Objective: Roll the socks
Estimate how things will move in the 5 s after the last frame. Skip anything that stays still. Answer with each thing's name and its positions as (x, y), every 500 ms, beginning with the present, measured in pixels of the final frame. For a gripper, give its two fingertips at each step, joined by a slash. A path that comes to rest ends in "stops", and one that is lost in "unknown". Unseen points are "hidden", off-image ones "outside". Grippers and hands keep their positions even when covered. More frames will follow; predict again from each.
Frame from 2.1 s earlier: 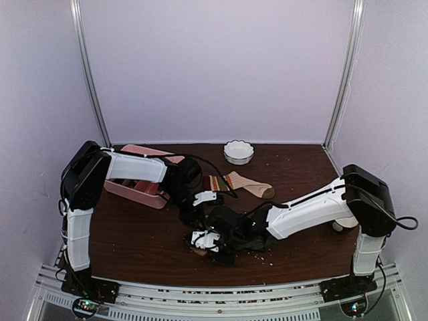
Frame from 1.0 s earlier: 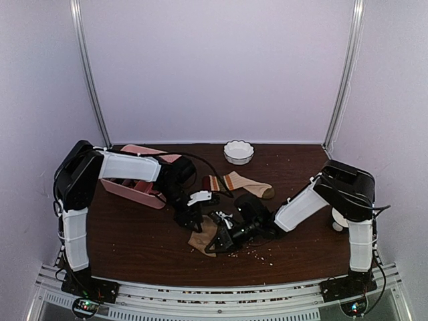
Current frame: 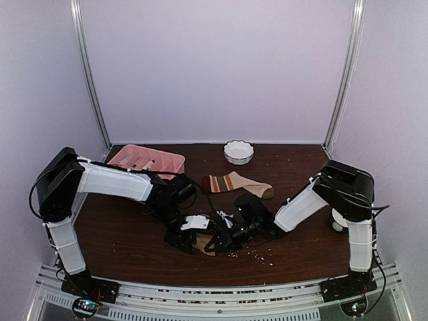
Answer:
plain tan sock: (204, 239) (205, 238) (206, 237) (207, 232) (205, 234) (203, 234) (202, 235) (201, 235) (198, 238) (194, 242) (192, 239)
left gripper: (191, 253)/(196, 243) (193, 246)/(199, 235) (196, 245)/(200, 238) (201, 238)/(204, 236) (199, 241)/(201, 239) (197, 243)/(200, 241) (196, 245)/(199, 243) (193, 245)/(196, 243) (189, 233)/(192, 231) (185, 233)/(194, 230) (186, 230)/(191, 226)
right gripper: (205, 251)/(207, 247) (205, 251)/(207, 247) (206, 248)/(208, 244) (213, 240)/(214, 236) (232, 234)/(230, 229) (222, 253)/(221, 236) (203, 258)/(210, 239) (199, 256)/(205, 242) (203, 255)/(208, 248) (199, 253)/(204, 249) (196, 250)/(198, 245)

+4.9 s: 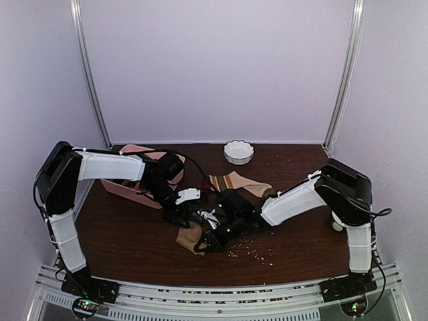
plain tan sock: (191, 239) (195, 237) (196, 233) (197, 230) (197, 227) hidden (187, 201) (185, 210) (183, 218) stops
left gripper: (186, 227)/(191, 224) (183, 245)/(189, 237) (182, 243)/(188, 235) (181, 241)/(188, 234) (183, 241)/(188, 234) (181, 242)/(187, 235) (185, 212)/(189, 208) (185, 204)/(188, 202) (183, 212)/(187, 209) (183, 214)/(186, 211) (181, 215)/(185, 212)
right gripper: (195, 251)/(198, 246) (198, 243)/(201, 239) (200, 240)/(202, 235) (201, 237)/(203, 232) (201, 236)/(202, 231) (199, 236)/(201, 230) (218, 225)/(216, 218) (220, 211)/(231, 191) (196, 218)/(209, 193) (186, 222)/(194, 199) (186, 215)/(191, 206)

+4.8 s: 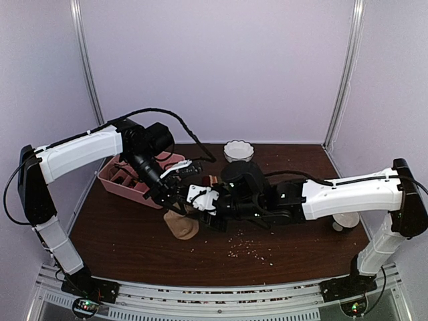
plain tan sock: (183, 219) (180, 217) (180, 213) (182, 208) (179, 208) (179, 210) (178, 212) (176, 214) (174, 217) (173, 217) (171, 212)
left gripper: (183, 215)/(186, 212) (179, 215)/(183, 212) (171, 207)/(174, 204) (160, 198)/(162, 195) (157, 204)/(160, 202) (161, 206)/(165, 203) (166, 209)/(171, 205) (167, 212)/(171, 208) (166, 215)/(170, 212) stops
right gripper: (187, 215)/(191, 205) (185, 215)/(190, 207) (187, 212)/(191, 207) (190, 208)/(193, 204) (186, 209)/(190, 203) (181, 214)/(189, 201) (176, 218)/(188, 199) (175, 214)/(183, 200) (174, 207)/(178, 202) (176, 204)/(180, 200) (174, 201)/(177, 197)

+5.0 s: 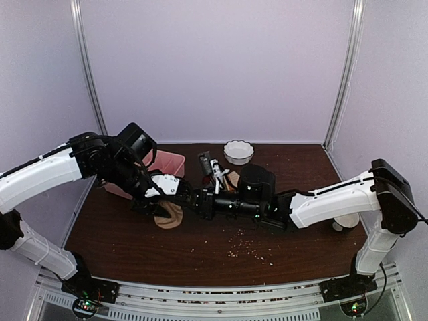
plain tan sock: (171, 212) (171, 206) (174, 202) (174, 199) (173, 199) (171, 203) (170, 212) (169, 217) (167, 219) (165, 215) (166, 210)
left gripper: (168, 217)/(171, 215) (163, 208)/(168, 203) (162, 209)/(168, 203) (162, 208)/(168, 202) (162, 205)/(168, 200) (164, 207)/(167, 204) (165, 217)/(168, 214) (164, 222)/(168, 219) (162, 223)/(166, 220) (162, 217)/(166, 215) (165, 217)/(168, 214)
right gripper: (174, 201)/(177, 197) (180, 202)/(181, 192) (182, 199)/(182, 189) (180, 197)/(180, 187) (178, 199)/(180, 190) (200, 197)/(211, 181) (202, 218)/(215, 180) (187, 226)/(192, 188) (178, 223)/(181, 197) (175, 215)/(179, 204) (175, 209)/(179, 202)

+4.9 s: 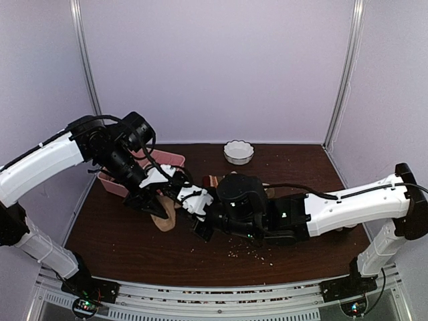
plain tan sock: (166, 211) (166, 200) (168, 200) (169, 200) (170, 199) (170, 197) (173, 192) (175, 187) (177, 186) (178, 187) (178, 191)
left gripper: (166, 219)/(169, 216) (161, 204)/(164, 201) (162, 204)/(165, 200) (163, 203)/(167, 200) (163, 205)/(167, 202) (163, 209)/(165, 206) (160, 205)/(165, 200) (159, 201)/(165, 194) (161, 198)/(168, 191) (164, 195)/(168, 192) (165, 200)/(168, 198)
right gripper: (176, 210)/(179, 204) (171, 201)/(177, 188) (169, 201)/(178, 186) (167, 201)/(179, 185) (169, 199)/(179, 186) (174, 194)/(179, 190) (177, 193)/(179, 187) (178, 192)/(178, 185) (176, 190)/(176, 183) (184, 196)/(200, 176) (168, 205)/(189, 176)

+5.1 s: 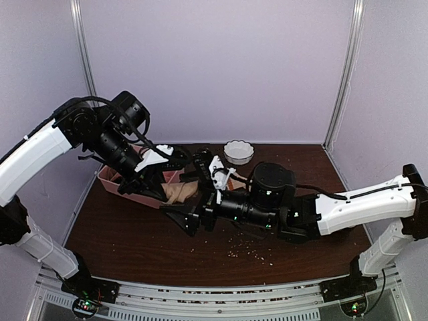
plain tan sock: (179, 192) (176, 191) (177, 190) (179, 171) (170, 155) (162, 148) (158, 155) (159, 159) (160, 164) stops
left gripper: (165, 202)/(168, 199) (163, 205)/(166, 198) (161, 205)/(165, 183) (158, 187)/(162, 165) (155, 165)/(159, 153) (152, 152)/(156, 149) (152, 157)/(157, 154) (154, 161)/(159, 157) (156, 164)/(161, 161) (154, 169)/(159, 166) (143, 178)/(150, 175)
right gripper: (160, 207)/(181, 176) (171, 194)/(175, 190) (177, 191)/(181, 188) (181, 177)/(187, 172) (173, 178)/(191, 165) (186, 188)/(199, 166) (219, 204)/(210, 176) (221, 203)/(215, 176) (224, 201)/(220, 177) (222, 199)/(219, 178) (212, 196)/(209, 179)

